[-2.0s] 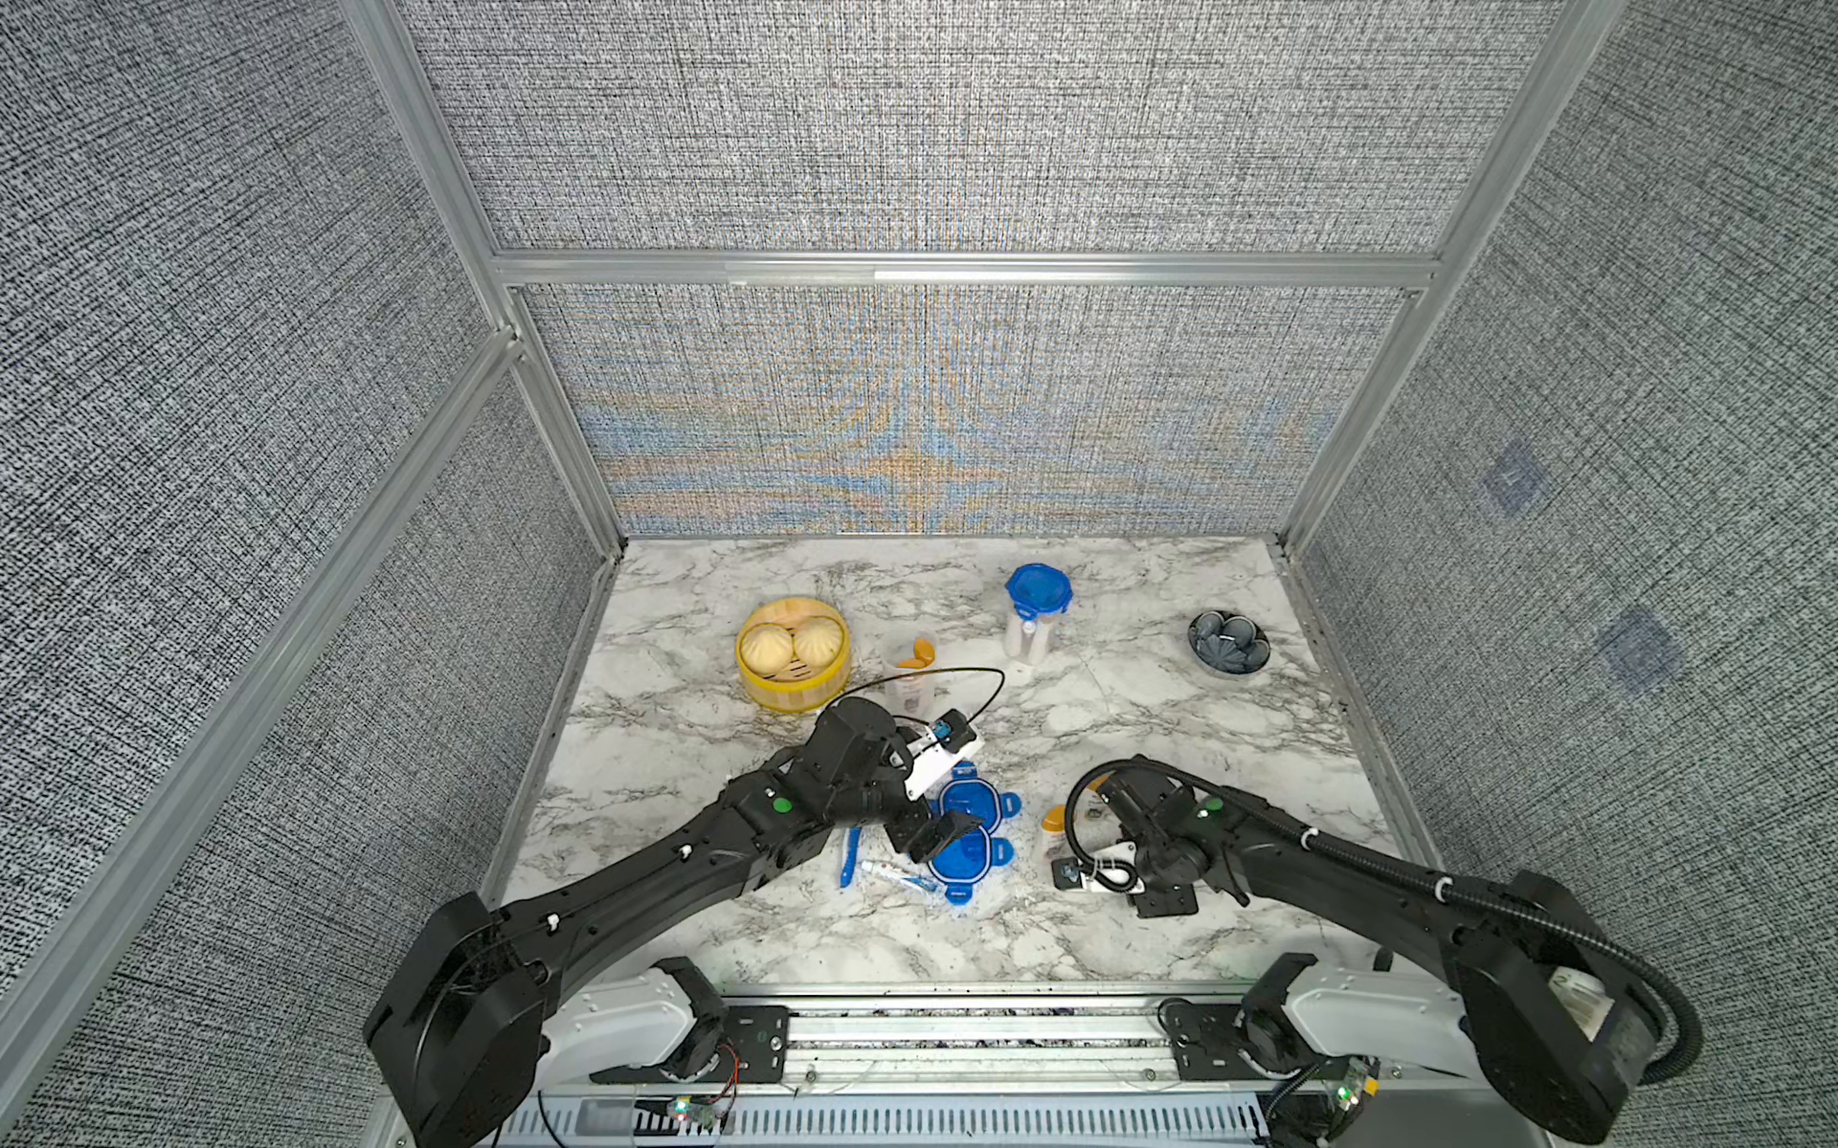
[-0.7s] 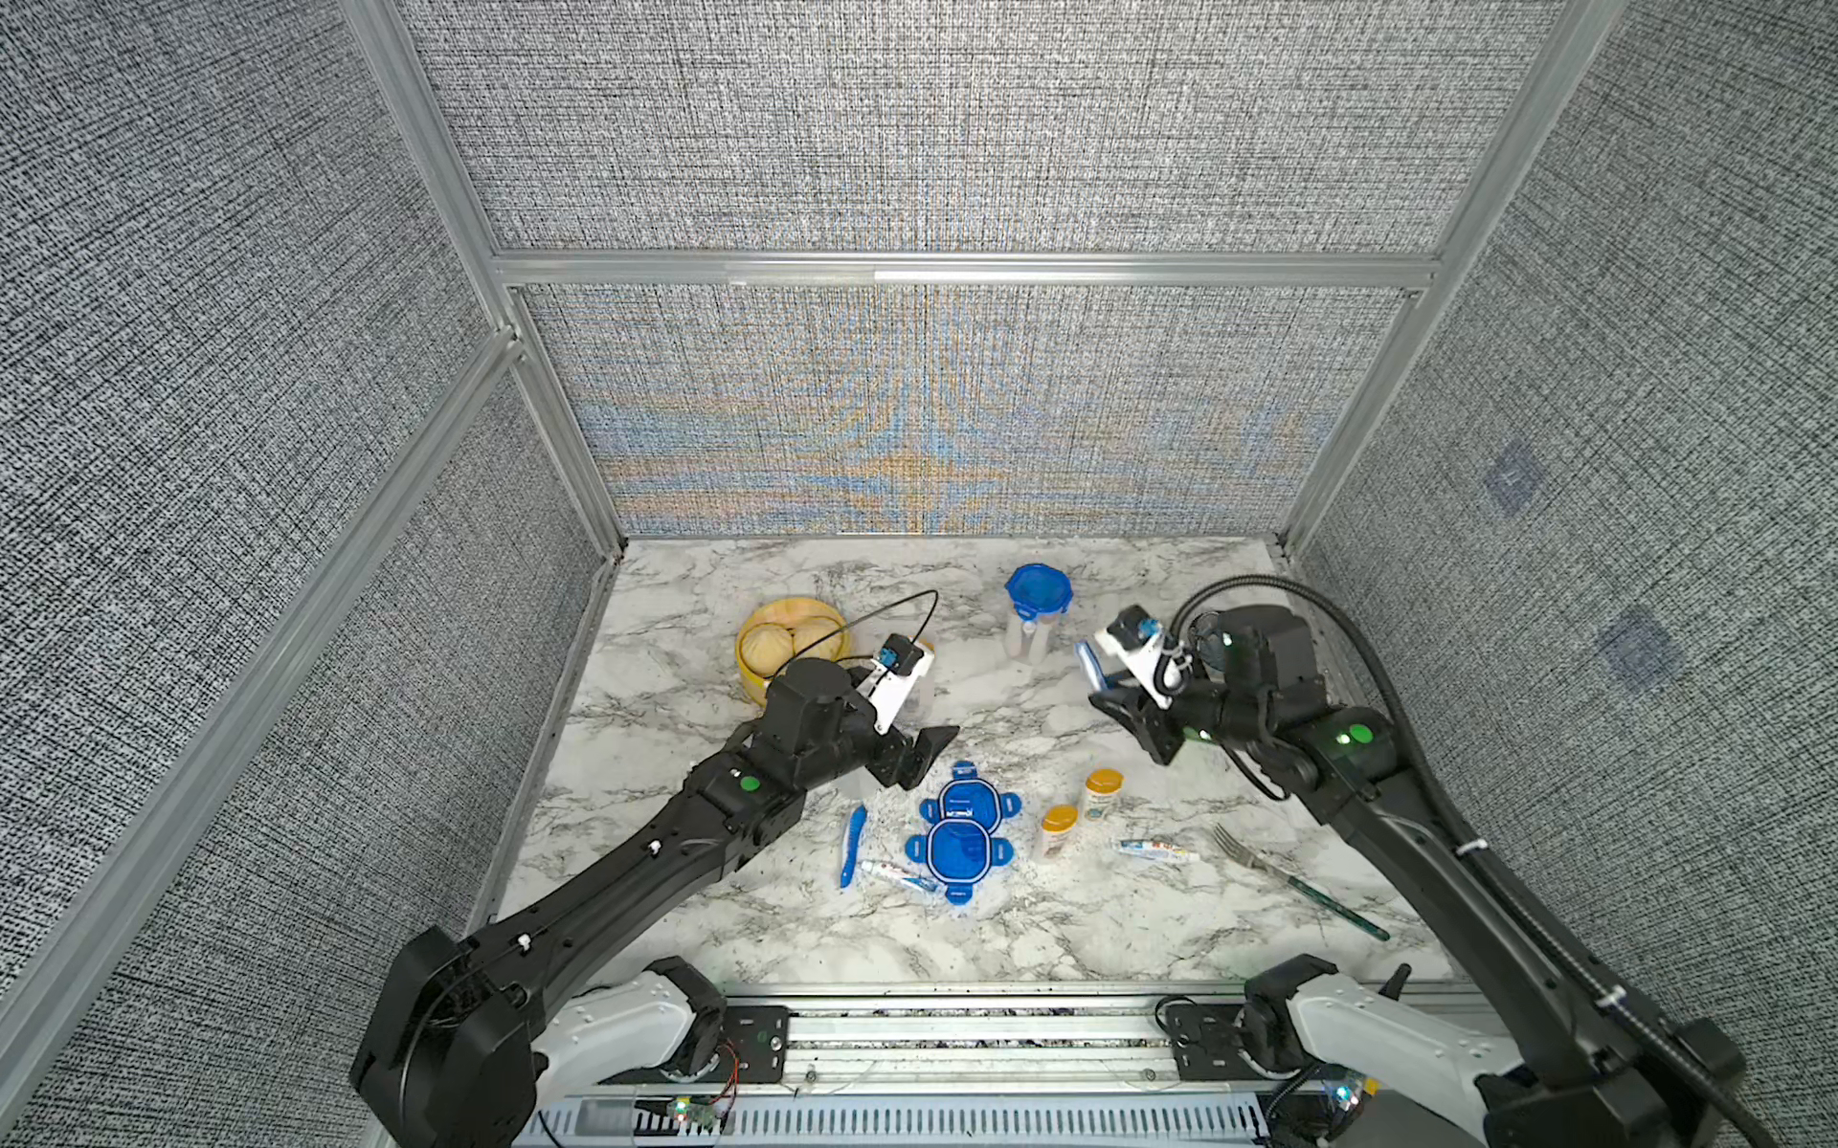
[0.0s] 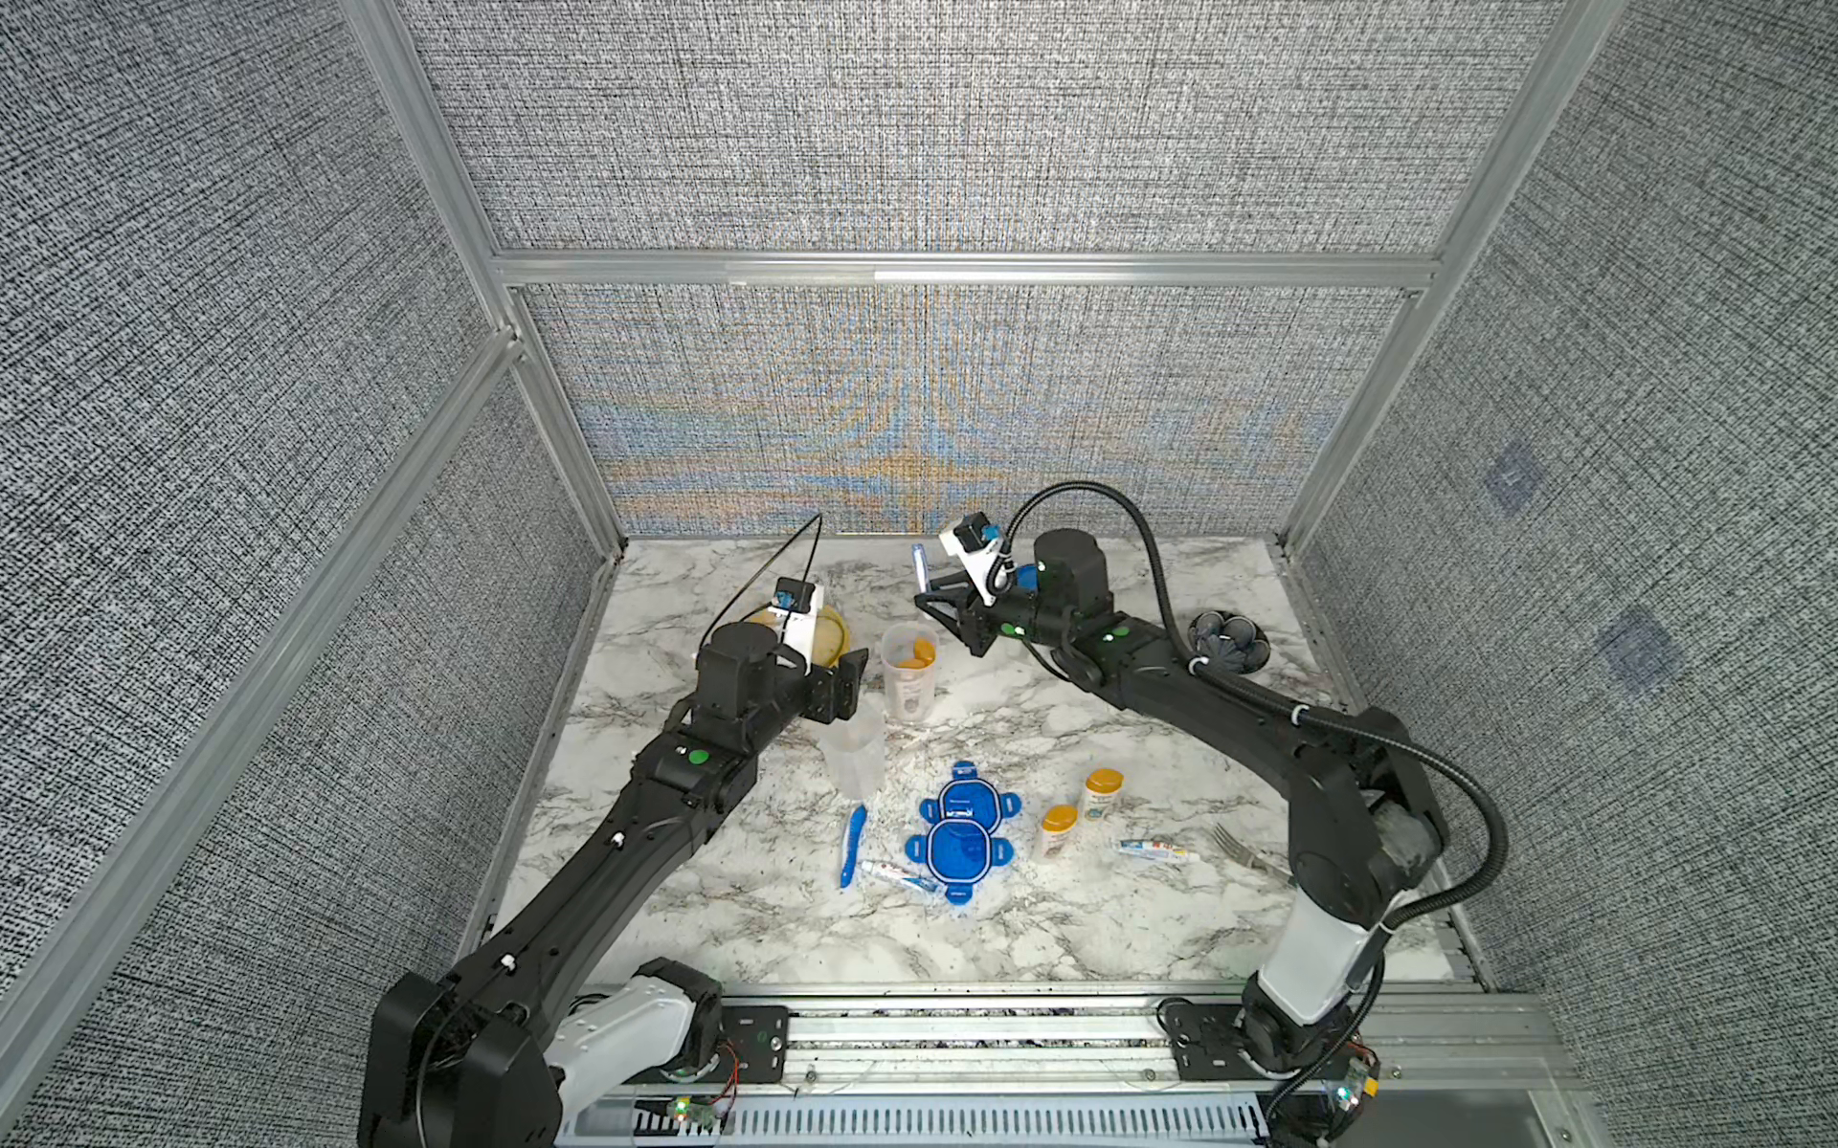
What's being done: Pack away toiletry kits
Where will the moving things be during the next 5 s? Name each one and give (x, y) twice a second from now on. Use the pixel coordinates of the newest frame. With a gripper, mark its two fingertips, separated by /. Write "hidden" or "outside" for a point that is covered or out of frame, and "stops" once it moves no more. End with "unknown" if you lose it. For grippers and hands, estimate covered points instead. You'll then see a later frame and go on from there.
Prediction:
pale blue toothbrush: (922, 580) (893, 603) (893, 629) (899, 692) stops
white toothpaste tube: (899, 875) (899, 875) (899, 875) (899, 875) (899, 875) (899, 875) (899, 875) (899, 875) (914, 852) (945, 742) (921, 619)
robot's left gripper: (801, 636)/(863, 652) (790, 648)/(852, 662) (790, 656)/(852, 670) (791, 656)/(853, 669) (785, 693)/(847, 698) (777, 734)/(839, 740) (789, 752)/(848, 766) (794, 754)/(852, 770) (785, 736)/(845, 748) (790, 688)/(851, 698) (853, 598)/(896, 593)
robot's right gripper: (917, 597)/(925, 587) (890, 618)/(898, 609) (887, 635)/(901, 620) (919, 610)/(941, 588) (967, 785)/(981, 755) (940, 922)/(947, 891) (929, 912)/(936, 887) (929, 901)/(934, 885) (937, 872)/(937, 871) (980, 763)/(981, 763) (945, 636)/(945, 636)

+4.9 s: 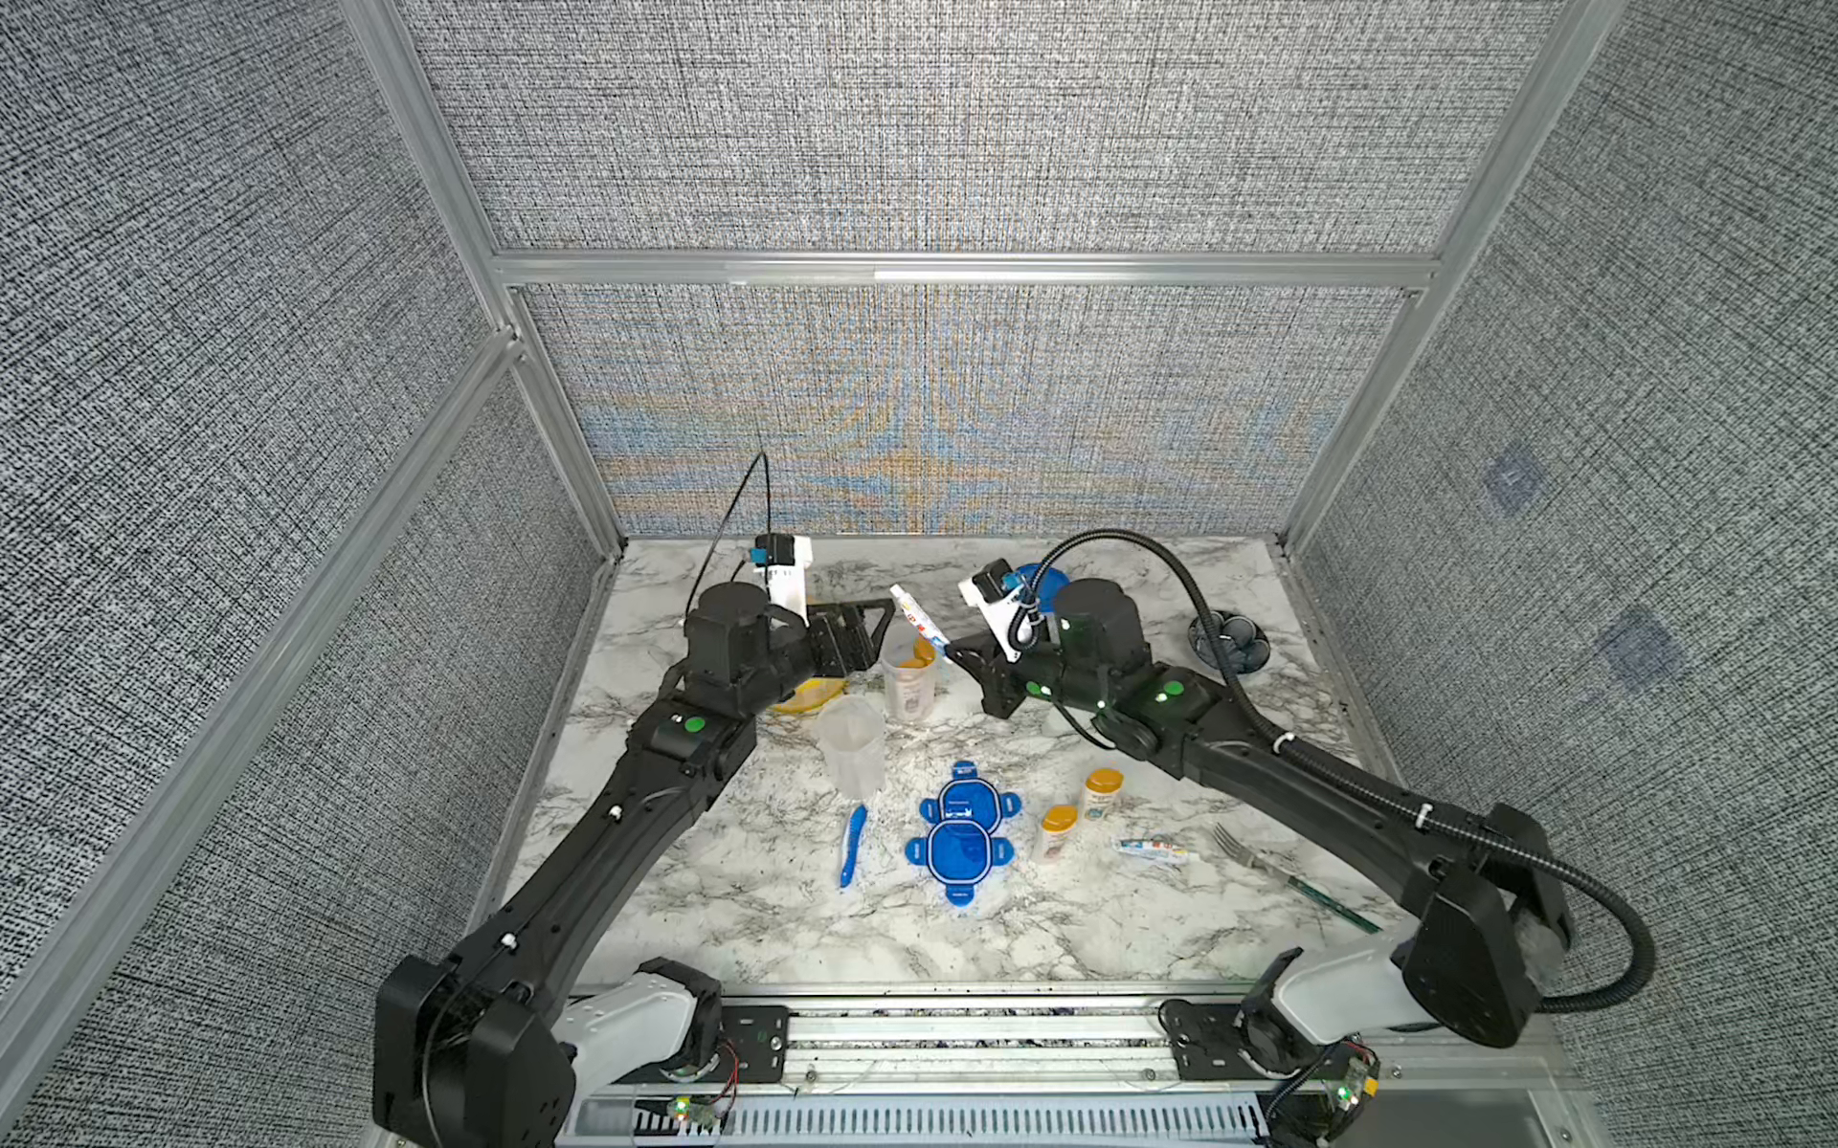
white toothpaste tube: (922, 620) (918, 616) (915, 615) (912, 616) (907, 623) (893, 651) (879, 680) (882, 712) stops
empty clear plastic container: (853, 746) (853, 746) (853, 746) (853, 746) (853, 746) (853, 746) (853, 746) (853, 746) (878, 752) (828, 771) (813, 745)
blue folding toothbrush: (853, 844) (853, 844) (853, 844) (853, 844) (853, 844) (853, 844) (853, 844) (853, 844) (853, 844) (860, 890) (862, 901)
robot's left gripper: (839, 608)/(890, 604) (877, 579)/(900, 572) (879, 575)/(896, 569) (874, 573)/(893, 567) (882, 569)/(889, 568) (873, 565)/(878, 565) (820, 631)/(861, 632) (811, 710)/(843, 713) (820, 714)/(843, 717) (817, 716)/(843, 719) (730, 772)/(797, 756)
robot's right gripper: (948, 648)/(949, 648) (933, 628)/(933, 628) (930, 635)/(930, 635) (930, 641)/(930, 641) (924, 646)/(936, 634) (968, 653)/(999, 635) (948, 722)/(968, 705) (947, 735)/(968, 717) stops

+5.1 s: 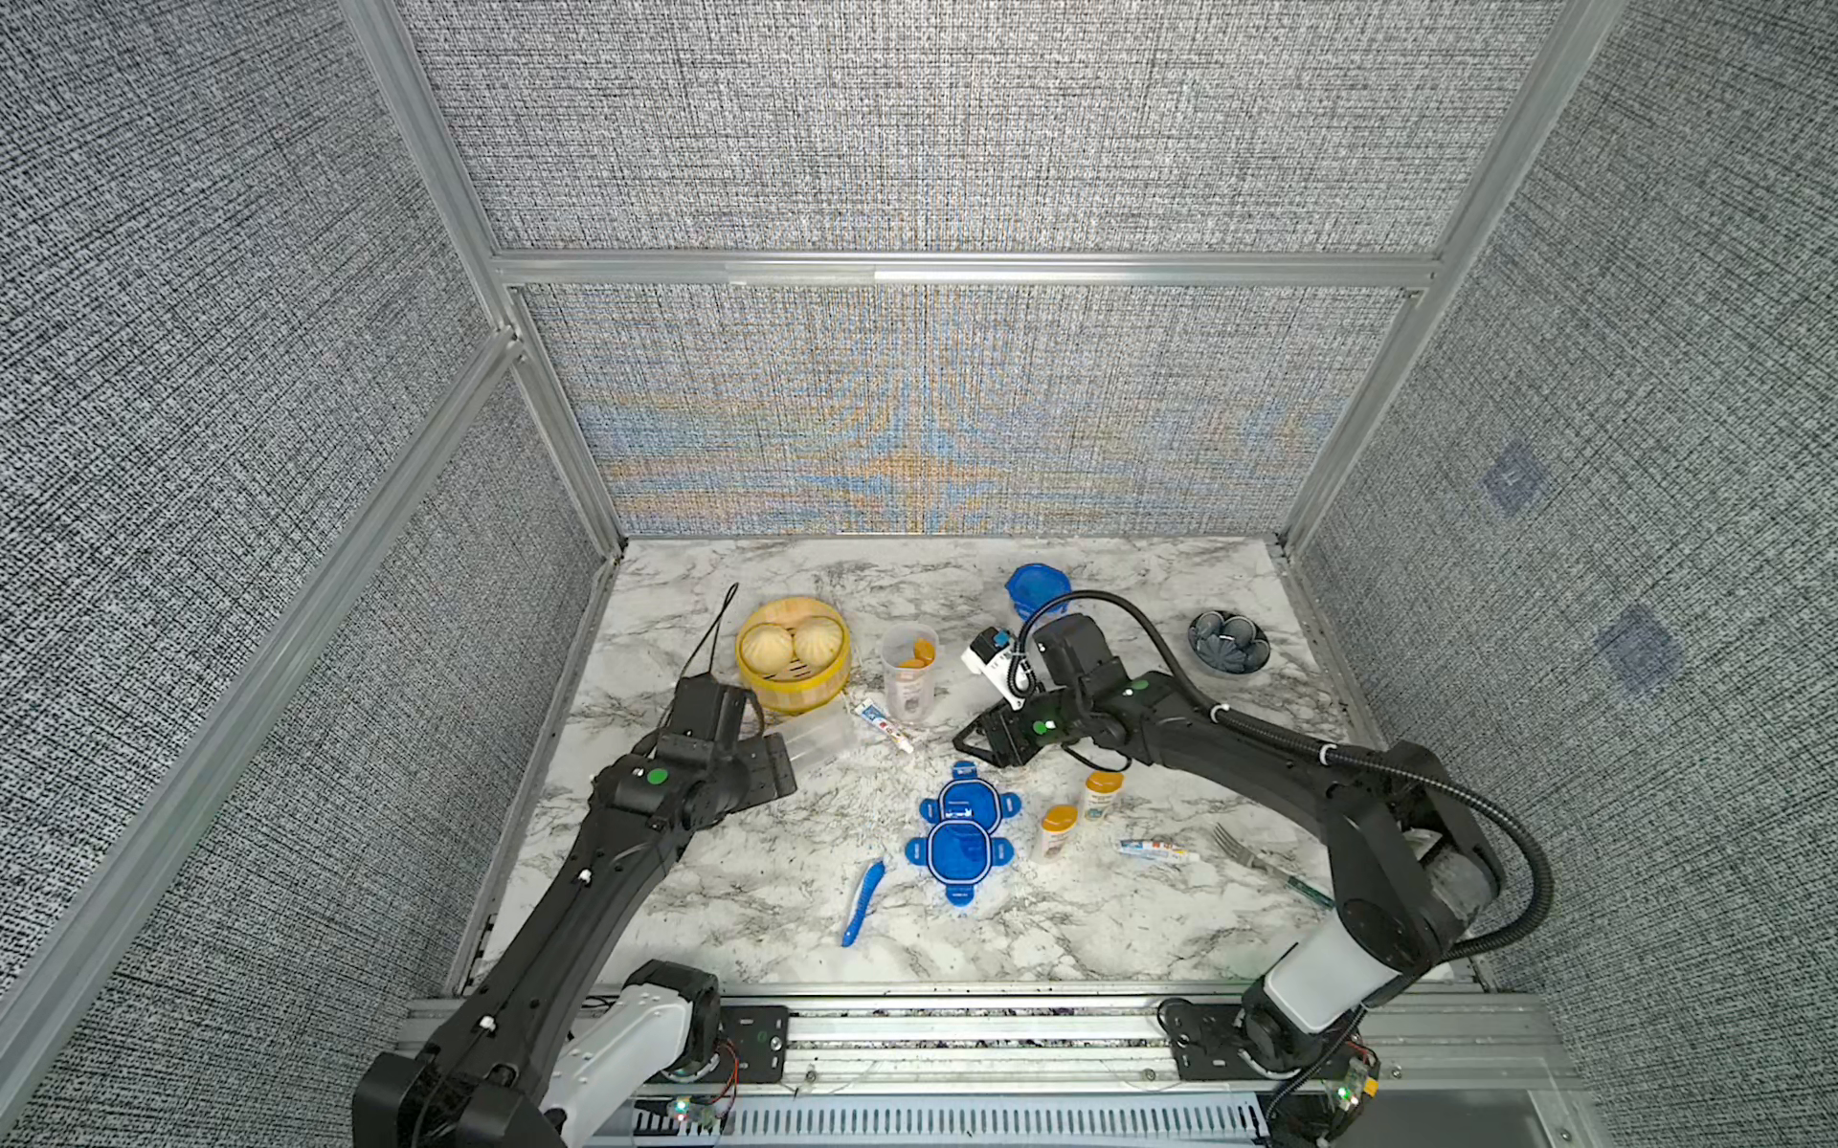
empty clear plastic container: (813, 738) (811, 738) (817, 735) (824, 720) (822, 717) (824, 717) (824, 710) (821, 701) (771, 714) (721, 726) (711, 744)
robot's left gripper: (717, 787)/(784, 765) (741, 801)/(792, 778) (763, 777)/(797, 765) (777, 743)/(789, 741) (738, 754)/(785, 738) (769, 749)/(805, 743) (790, 739)/(816, 737) (820, 715)/(828, 715) (789, 678)/(791, 678) (713, 702)/(717, 701) (730, 743)/(733, 744)

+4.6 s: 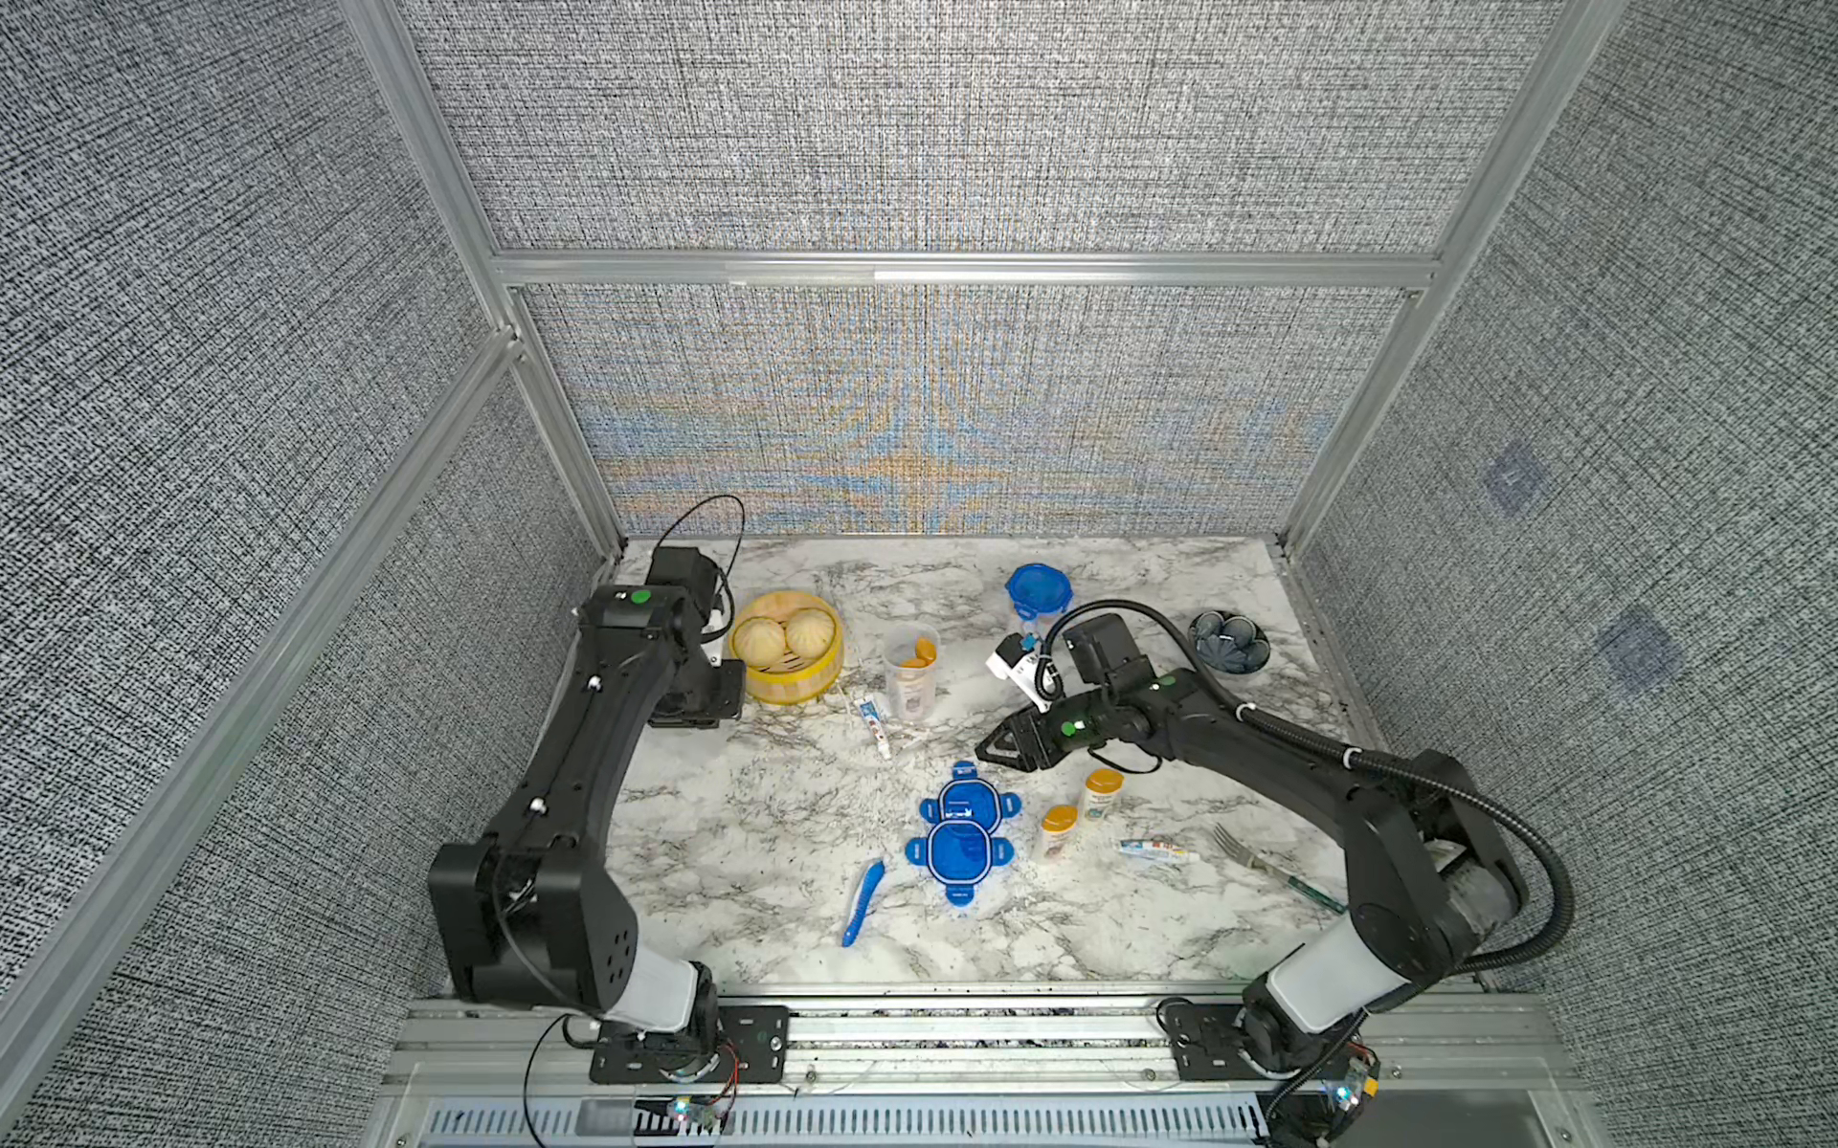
white toothpaste tube: (873, 729) (875, 726) (876, 723) (876, 723) (876, 723) (876, 723) (880, 700) (889, 651) (899, 602) (918, 586) (915, 595)
robot's left gripper: (713, 720)/(717, 720) (729, 746)/(736, 746) (700, 687)/(741, 690) (817, 695)/(855, 682) (851, 709)/(880, 697) (862, 722)/(887, 712) (868, 732)/(885, 726) (858, 719)/(863, 717) (869, 615)/(872, 615) (924, 581)/(927, 581) (920, 588)/(924, 589)
robot's right gripper: (977, 754)/(993, 744) (978, 757)/(993, 747) (980, 751)/(996, 742) (991, 746)/(1007, 742) (995, 738)/(1011, 736) (1003, 738)/(1019, 737) stops

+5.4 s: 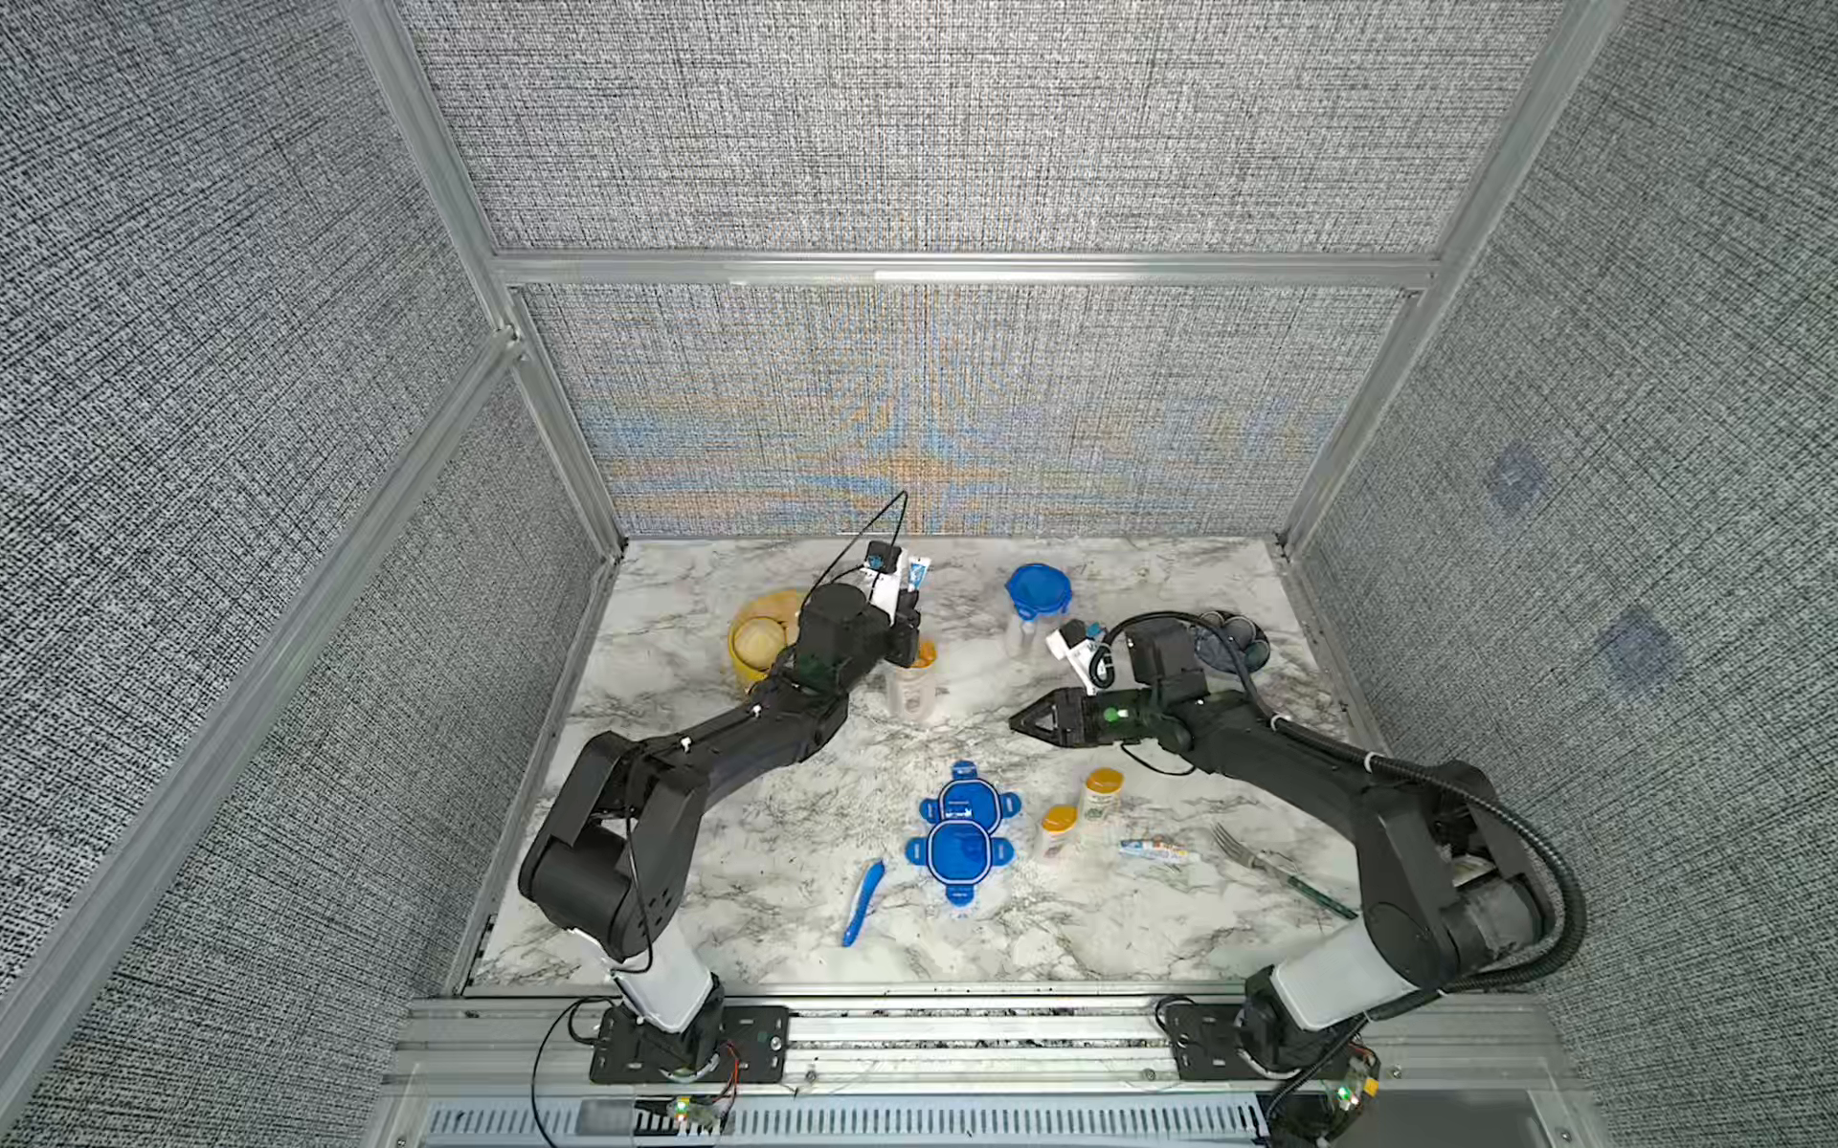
white toothpaste tube: (910, 597) (914, 616) (919, 637) (917, 641) (912, 647) (908, 651) (909, 650) (910, 645) (899, 673) (893, 689) (893, 689)
robot's left gripper: (912, 593)/(915, 595) (908, 604)/(916, 607) (887, 591)/(915, 601) (847, 645)/(885, 649) (838, 666)/(877, 670) (830, 665)/(869, 668) (831, 664)/(870, 667) (836, 664)/(873, 666) (823, 670)/(860, 672) (827, 673)/(864, 675) (850, 737)/(884, 739)
robot's right gripper: (1010, 724)/(1023, 725) (1010, 722)/(1023, 723) (1015, 714)/(1028, 715) (970, 663)/(993, 664) (926, 621)/(952, 630) (903, 614)/(925, 614) (914, 611)/(941, 615) (905, 610)/(920, 610) (880, 620)/(886, 617) (901, 619)/(918, 611) (1012, 696)/(1038, 690)

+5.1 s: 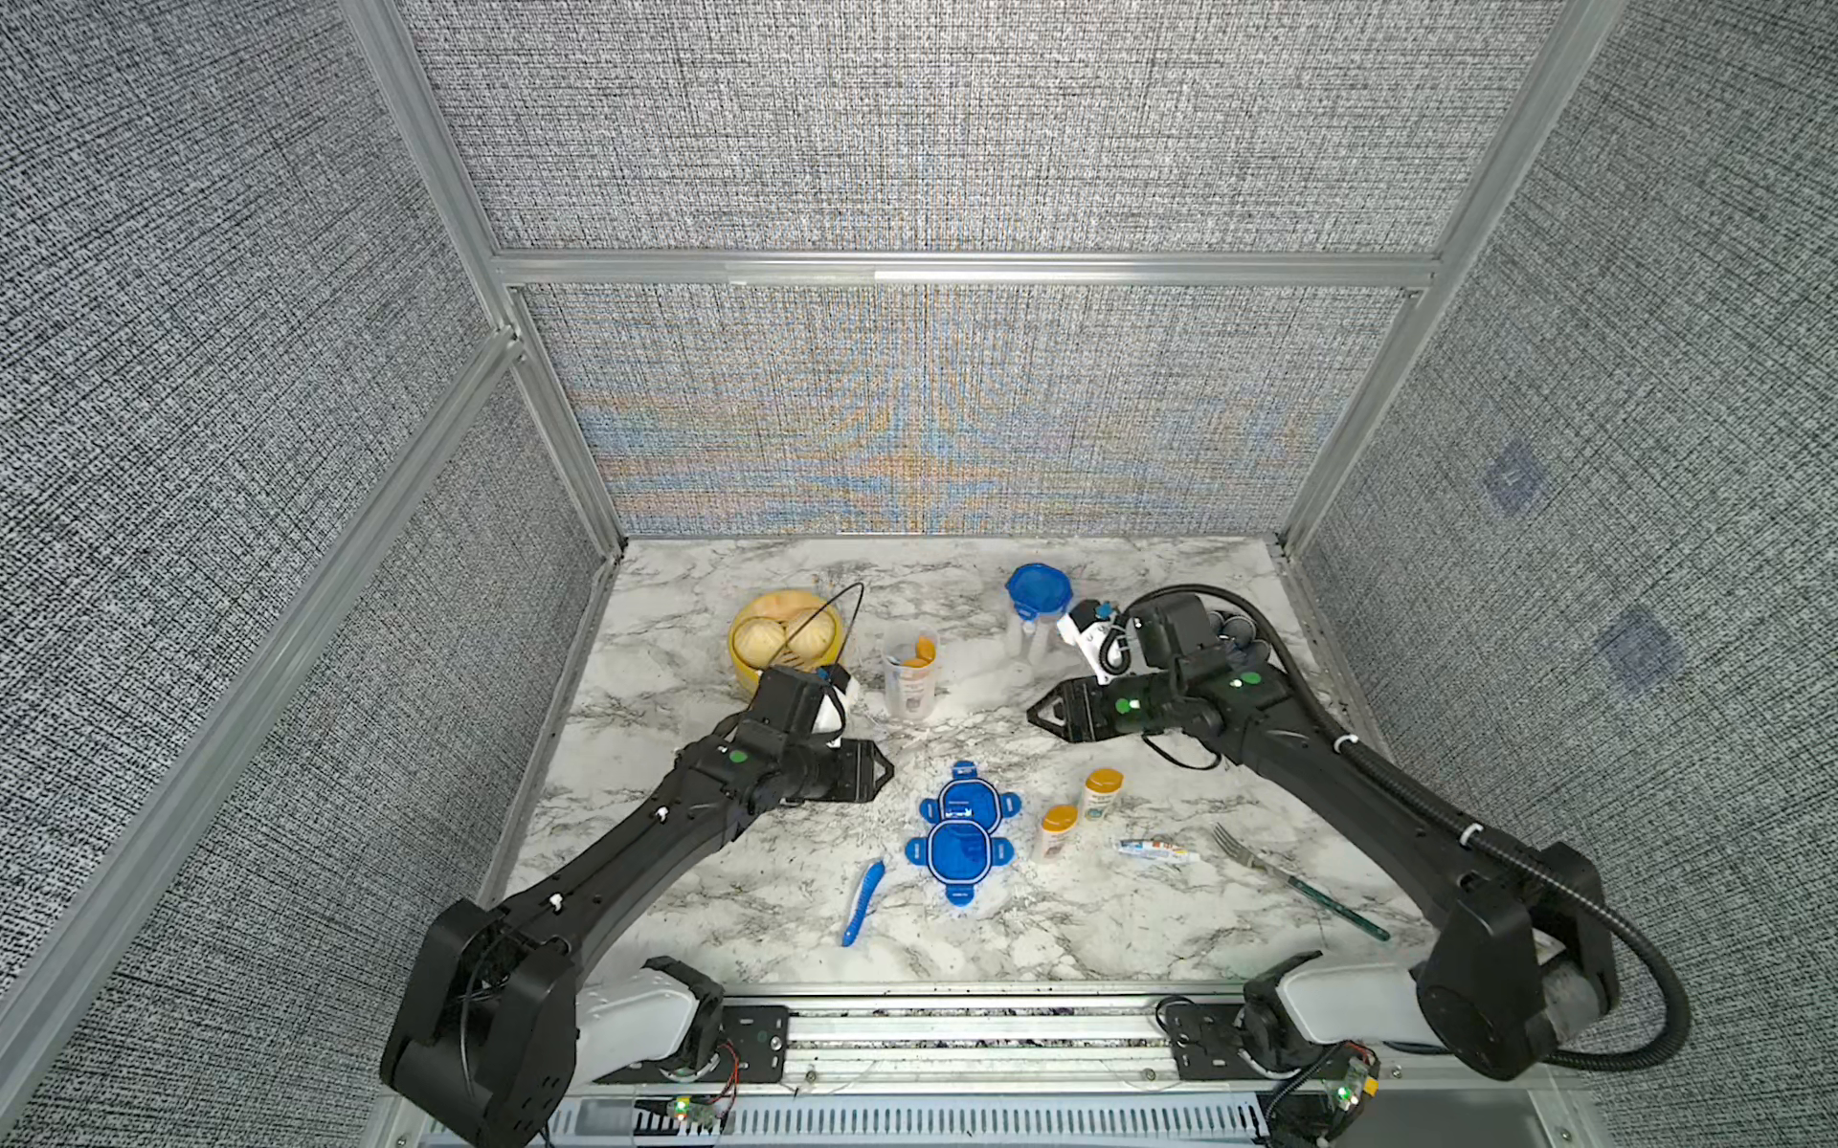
blue snap lid: (959, 852) (959, 852) (959, 852) (959, 852) (959, 852) (959, 852) (963, 841) (967, 801) (966, 697) (952, 608) (963, 588)
robot's left gripper: (858, 771)/(891, 772) (892, 834)/(915, 832) (896, 841)/(914, 841) (899, 850)/(915, 850) (903, 854)/(919, 853) (911, 852)/(921, 852) (921, 837)/(923, 837) (930, 806)/(932, 806) (920, 698)/(922, 699) (908, 588)/(910, 590) (919, 586)/(920, 588)
robot's right gripper: (1028, 716)/(1053, 712) (1057, 756)/(1082, 758) (1066, 754)/(1090, 758) (1070, 757)/(1092, 762) (1072, 761)/(1094, 765) (1074, 761)/(1096, 765) (1079, 748)/(1101, 753) (1079, 721)/(1100, 724) (1069, 659)/(1089, 653) (987, 604)/(1002, 553) (990, 596)/(1001, 537)

